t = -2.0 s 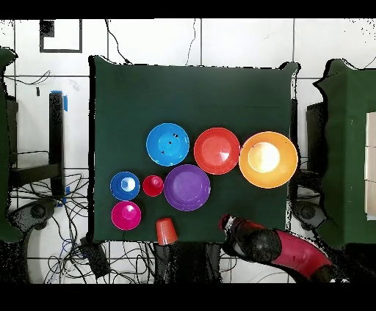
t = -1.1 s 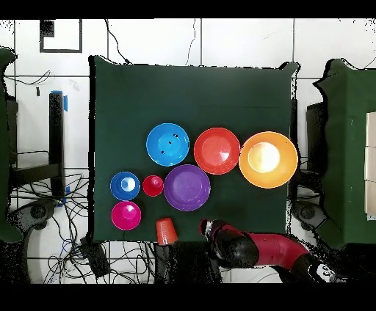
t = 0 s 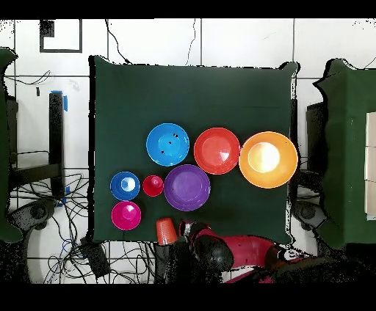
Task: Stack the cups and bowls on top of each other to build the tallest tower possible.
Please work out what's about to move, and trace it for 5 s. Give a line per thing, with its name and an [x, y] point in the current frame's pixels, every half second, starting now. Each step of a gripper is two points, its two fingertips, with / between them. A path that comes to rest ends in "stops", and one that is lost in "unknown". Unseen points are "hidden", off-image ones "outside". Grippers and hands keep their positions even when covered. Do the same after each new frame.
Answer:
gripper: [183, 220]/[193, 221] [186, 224]/[195, 226] [194, 226]/[203, 230] [210, 226]/[218, 231] [219, 227]/[227, 233] [214, 223]/[222, 230] [207, 218]/[214, 225] [201, 212]/[208, 219] [195, 209]/[202, 216] [189, 210]/[196, 217] [192, 208]/[199, 214]

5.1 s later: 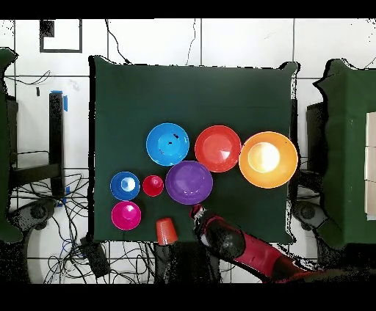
purple bowl: [189, 182] [187, 182] [187, 182] [187, 182] [187, 182] [187, 182] [187, 182] [187, 182] [187, 181] [189, 183] [194, 188]
gripper: [190, 209]/[197, 215] [202, 204]/[209, 211] [210, 204]/[218, 212] [210, 204]/[218, 211] [203, 201]/[210, 208] [198, 195]/[206, 202] [198, 189]/[205, 196] [196, 186]/[202, 193] [195, 188]/[200, 193] [199, 190]/[199, 190] [205, 193]/[205, 193]

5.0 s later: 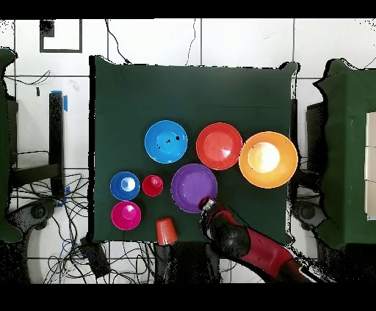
purple bowl: [194, 188] [202, 202] [207, 212] [219, 221] [235, 224] [250, 215] [261, 198] [264, 193] [263, 196] [260, 196] [254, 195]
gripper: [211, 203]/[211, 203] [218, 217]/[218, 217] [226, 228]/[226, 228] [241, 237]/[241, 237] [261, 236]/[261, 236] [282, 216]/[282, 216] [291, 198]/[291, 198] [291, 191]/[291, 191] [288, 194]/[288, 194] [282, 190]/[282, 190] [275, 190]/[275, 190]

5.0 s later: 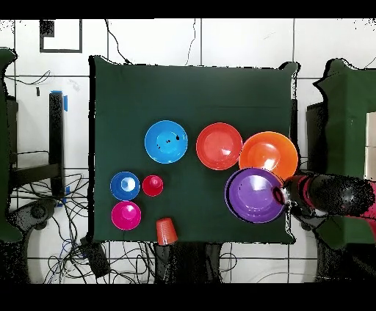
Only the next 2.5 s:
gripper: [275, 190]/[275, 190] [275, 189]/[275, 189] [277, 186]/[277, 186] [268, 185]/[268, 185] [268, 183]/[268, 183] [267, 179]/[267, 179]

